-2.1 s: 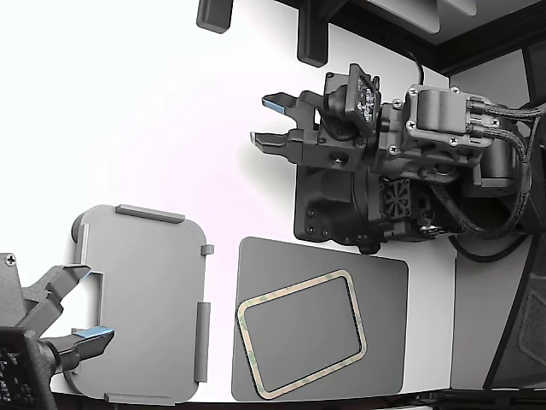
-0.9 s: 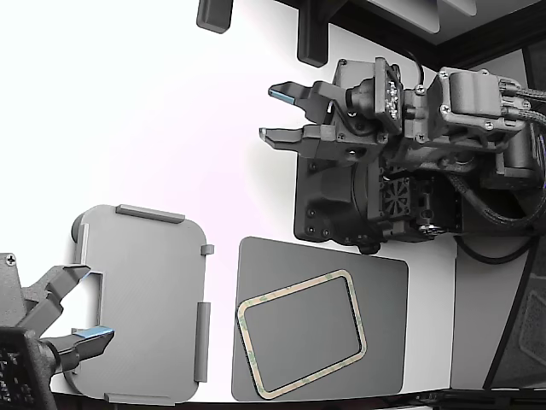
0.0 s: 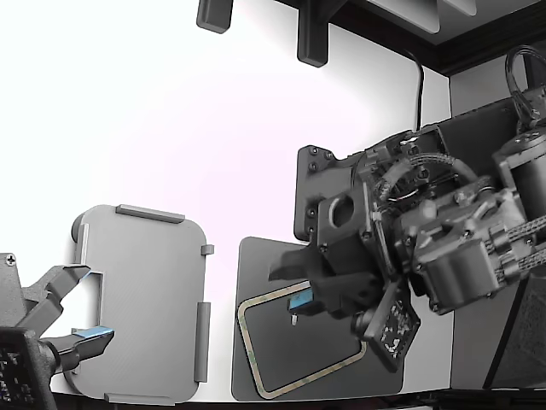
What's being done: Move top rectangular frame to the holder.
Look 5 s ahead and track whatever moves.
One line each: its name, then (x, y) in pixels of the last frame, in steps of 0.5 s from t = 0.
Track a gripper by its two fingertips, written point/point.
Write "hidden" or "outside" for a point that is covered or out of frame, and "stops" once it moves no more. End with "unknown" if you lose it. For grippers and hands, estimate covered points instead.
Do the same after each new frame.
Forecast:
beige rectangular frame: (303, 331) (303, 331) (303, 331) (303, 331) (303, 331) (303, 331) (303, 331) (303, 331) (304, 333) (306, 335) (308, 358)
right gripper: (269, 277)/(290, 311) (266, 306)/(289, 330) (263, 334)/(289, 350) (260, 363)/(288, 369) (254, 367)/(281, 368) (248, 370)/(273, 366) (246, 369)/(269, 363) (249, 366)/(263, 362) (252, 362)/(258, 361) (252, 360)/(258, 359) (250, 354)/(256, 355)

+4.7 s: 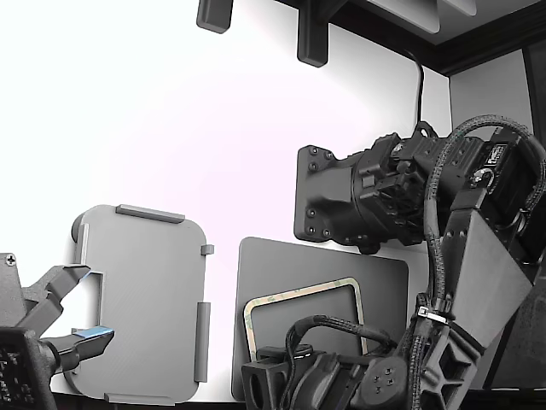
beige rectangular frame: (307, 337) (309, 372) (268, 401) (201, 330) (176, 317) (151, 304) (149, 308) (150, 304) (149, 304) (147, 304) (144, 305)
right gripper: (253, 359)/(258, 358) (249, 350)/(255, 353) (241, 320)/(245, 332) (187, 225)/(189, 237) (158, 216)/(160, 226) (130, 206)/(131, 215) (122, 209)/(123, 218) (124, 208)/(125, 217) (123, 209)/(124, 218) (122, 210)/(123, 220) (119, 207)/(122, 223)

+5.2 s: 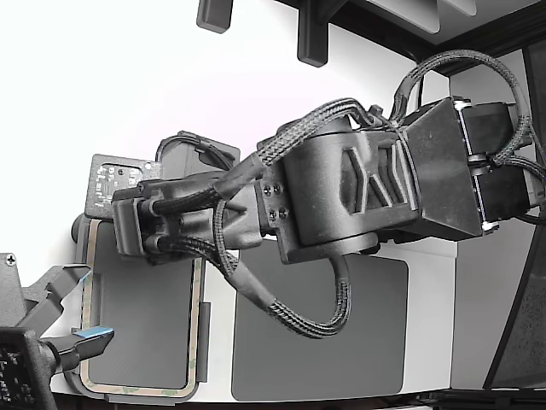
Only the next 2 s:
right gripper: (118, 203)/(122, 225) (158, 148)/(151, 183) (246, 97)/(232, 137) (267, 99)/(254, 138) (259, 110)/(252, 148)

